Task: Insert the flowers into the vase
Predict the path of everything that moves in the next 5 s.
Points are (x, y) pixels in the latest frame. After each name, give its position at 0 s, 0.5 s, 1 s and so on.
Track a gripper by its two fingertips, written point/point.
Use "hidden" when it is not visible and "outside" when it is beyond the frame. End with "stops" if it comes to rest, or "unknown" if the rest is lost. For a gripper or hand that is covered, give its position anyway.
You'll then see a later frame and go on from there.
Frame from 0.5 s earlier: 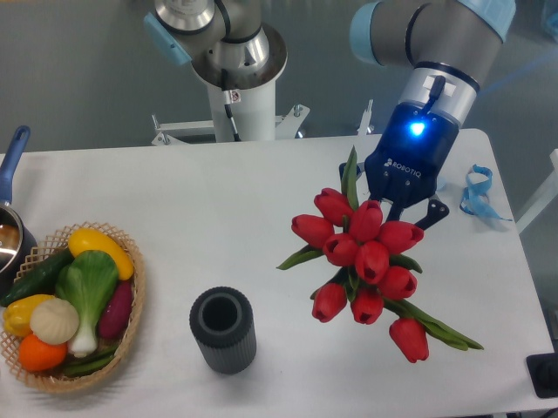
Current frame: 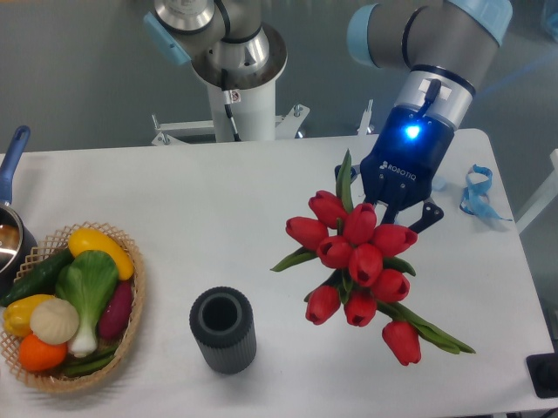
red tulip bouquet: (358, 266) (304, 258) (249, 250) (227, 257) (215, 268) (202, 279) (217, 299) (218, 307) (208, 305) (201, 304) (201, 304)
gripper: (359, 264)/(349, 259) (340, 276)/(330, 270) (273, 272)/(264, 265) (198, 265)/(192, 257) (191, 281)/(186, 273) (201, 293)/(196, 285) (224, 310)/(219, 303) (223, 316)/(218, 308) (236, 328)/(210, 290) (252, 331)/(217, 285) (354, 301)/(308, 268)

